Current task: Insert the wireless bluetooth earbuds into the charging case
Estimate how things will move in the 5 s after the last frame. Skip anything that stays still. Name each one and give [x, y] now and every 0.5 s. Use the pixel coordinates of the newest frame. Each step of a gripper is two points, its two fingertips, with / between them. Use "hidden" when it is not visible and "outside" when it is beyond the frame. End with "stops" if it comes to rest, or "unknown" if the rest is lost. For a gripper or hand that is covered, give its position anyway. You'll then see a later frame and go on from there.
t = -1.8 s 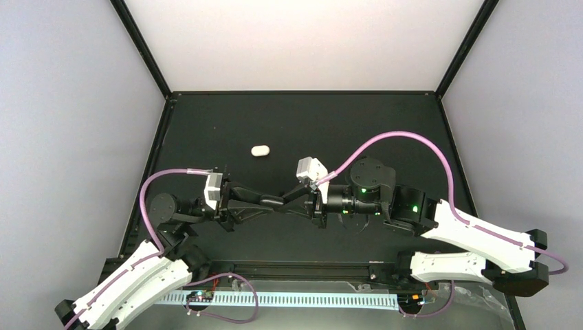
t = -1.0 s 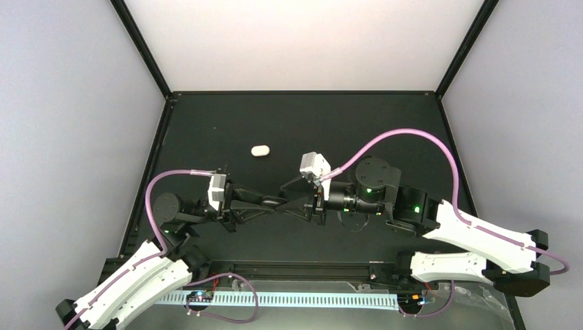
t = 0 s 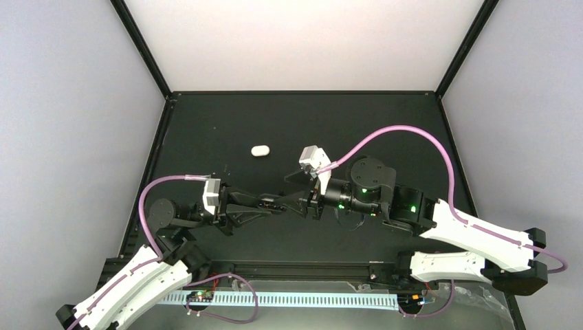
black charging case: [271, 203] [270, 204] [269, 206] [270, 208] [270, 209] [271, 207] [268, 209] [265, 211] stops
left gripper: [271, 202]/[270, 213] [269, 204]/[267, 215] [268, 205]/[266, 217] [268, 206]/[266, 218] [269, 207]/[268, 219] [269, 206]/[268, 218] [267, 208]/[266, 220] [264, 209]/[263, 222] stops
right gripper: [283, 179]/[275, 200] [286, 177]/[277, 199] [279, 186]/[273, 205] [276, 190]/[273, 200] [274, 190]/[271, 200] [287, 182]/[282, 203] [286, 183]/[284, 199] [279, 188]/[283, 199] [272, 194]/[282, 199] [273, 194]/[282, 198] [278, 192]/[283, 196]

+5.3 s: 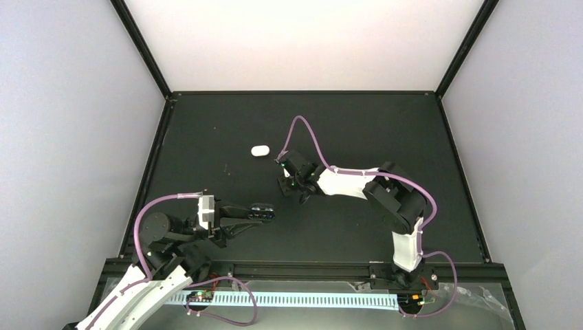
black charging case: [261, 212] [261, 212] [263, 212] [273, 208] [274, 208] [270, 212] stops
black earbud: [283, 194] [292, 194] [301, 195] [316, 202] [308, 208] [285, 212] [278, 214] [275, 215] stops
left gripper: [261, 211]/[261, 222] [261, 211]/[261, 222] [263, 210]/[263, 222] [273, 206]/[271, 218] [274, 207]/[273, 218] [270, 211]/[268, 222] stops
right gripper: [281, 192]/[285, 195] [290, 193]/[294, 196] [300, 194]/[303, 197] [314, 201]/[315, 204] [308, 206]/[308, 210] [285, 210]/[285, 214] [278, 212]/[278, 216] [275, 213]/[275, 217] stops

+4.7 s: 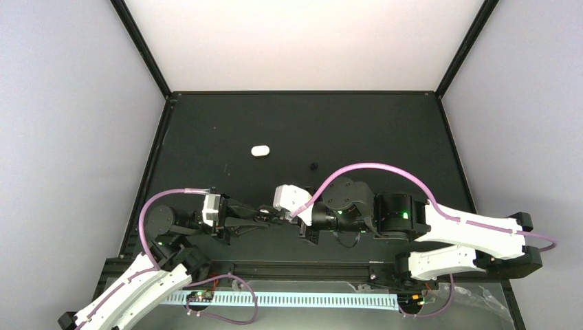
right gripper: [271, 215]/[271, 219] [273, 214]/[273, 219] [275, 213]/[274, 220] [276, 212]/[274, 226] [278, 211]/[273, 233] [274, 213]/[270, 231] [273, 215]/[270, 228] [272, 215]/[270, 227] [272, 207]/[268, 224] [272, 201]/[267, 223] [272, 202]/[267, 224]

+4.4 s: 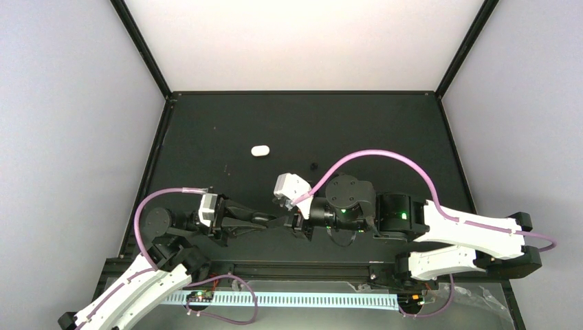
black charging case: [264, 220] [264, 219] [263, 219] [263, 218] [262, 218] [263, 216] [265, 215] [265, 213] [263, 211] stops
right gripper: [272, 201]/[267, 222] [272, 202]/[267, 224] [272, 204]/[266, 226] [272, 205]/[266, 228] [271, 204]/[266, 226] [273, 204]/[270, 219] [276, 205]/[274, 214] [282, 201]/[281, 206] [293, 185]/[296, 191] [304, 170]/[311, 177] [310, 163]/[314, 169]

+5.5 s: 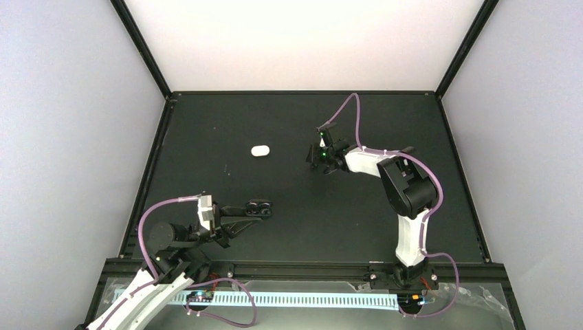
black earbud: [314, 166] [314, 170] [313, 175] [313, 176] stops
right gripper: [306, 160]/[312, 167] [305, 166]/[312, 172] [306, 171]/[312, 176] [307, 173]/[313, 177] [302, 172]/[311, 177] [300, 173]/[310, 177] [302, 175]/[310, 180] [303, 178]/[310, 182] [306, 180]/[311, 183] [305, 179]/[312, 181] [300, 176]/[310, 179]

